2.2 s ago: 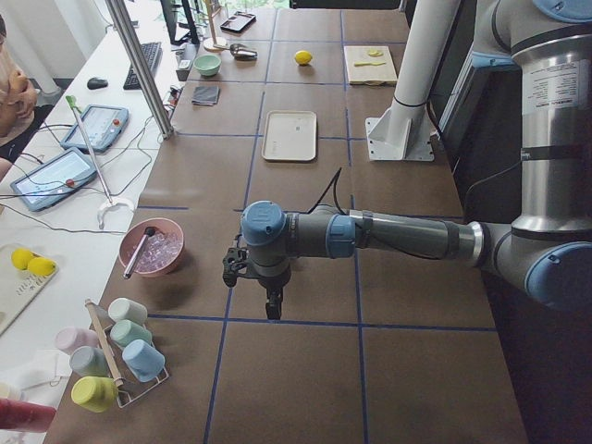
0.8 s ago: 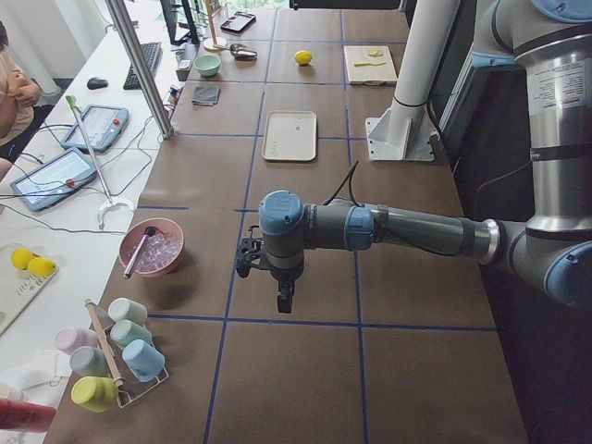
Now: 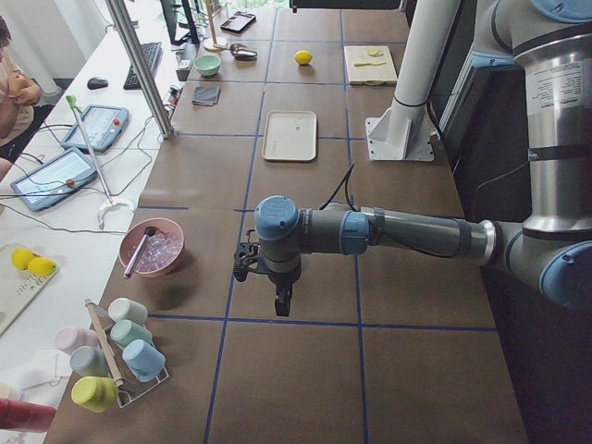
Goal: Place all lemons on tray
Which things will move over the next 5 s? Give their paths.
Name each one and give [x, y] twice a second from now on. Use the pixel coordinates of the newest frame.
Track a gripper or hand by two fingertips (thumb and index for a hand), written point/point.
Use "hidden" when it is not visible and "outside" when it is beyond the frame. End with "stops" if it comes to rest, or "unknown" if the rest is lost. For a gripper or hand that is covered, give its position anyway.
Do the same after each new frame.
yellow lemon: [303, 57] [303, 57] [303, 57] [303, 57] [303, 57] [303, 57] [301, 60] [297, 67] [295, 87] [293, 107] [293, 117]
robot's right gripper: [295, 17]/[293, 11] [296, 34]/[296, 28] [300, 51]/[299, 44] [301, 58]/[301, 50] [302, 62]/[301, 53] [303, 65]/[302, 56] [302, 67]/[301, 60] [297, 75]/[297, 71] [293, 103]/[295, 98] [290, 121]/[293, 114] [291, 126]/[294, 119]

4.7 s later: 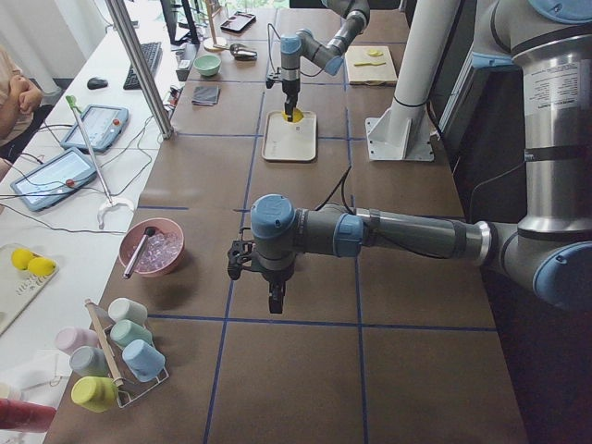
dark green lemon: hidden hidden hidden hidden hidden hidden [287, 250] [287, 250] [287, 250] [287, 250] [287, 237]
robot's left gripper: [279, 309]/[282, 277] [279, 310]/[282, 278] [279, 310]/[282, 278] [279, 309]/[282, 277] [274, 294]/[279, 265] [275, 262]/[282, 237] [279, 255]/[285, 232] [280, 259]/[286, 236] stops
robot's right gripper: [290, 124]/[294, 117] [292, 128]/[295, 120] [294, 130]/[297, 121] [292, 125]/[296, 115] [290, 88]/[295, 81] [289, 64]/[293, 58] stops

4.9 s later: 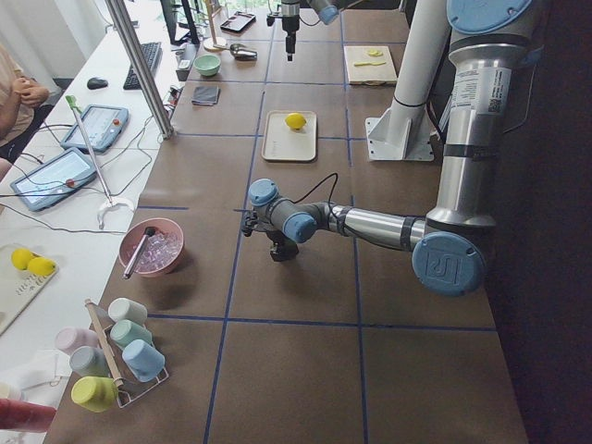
dark green lemon: [287, 250] [289, 205] [291, 160] [293, 139] stops
person's hand: [25, 80]/[33, 86] [25, 79]/[33, 86] [25, 79]/[33, 86] [25, 79]/[33, 86] [25, 79]/[33, 86] [25, 79]/[33, 87] [26, 80]/[33, 88] [33, 80]/[39, 88] [43, 80]/[49, 87] [52, 80]/[58, 86] [57, 80]/[63, 84]
robot's left gripper: [283, 261]/[289, 240] [276, 221]/[278, 206] [288, 159]/[287, 145] [294, 147]/[293, 135] [296, 150]/[295, 139] [296, 151]/[295, 137] [292, 150]/[291, 133] [292, 176]/[295, 157] [274, 226]/[283, 204] [247, 291]/[262, 264] [251, 322]/[261, 289]
robot's right gripper: [290, 65]/[293, 58] [290, 65]/[293, 58] [289, 62]/[292, 54] [289, 59]/[292, 52] [289, 59]/[291, 52] [289, 59]/[291, 51] [287, 53]/[289, 46] [286, 37]/[286, 30] [287, 26]/[286, 18] [292, 15]/[289, 7] [293, 14]/[290, 6]

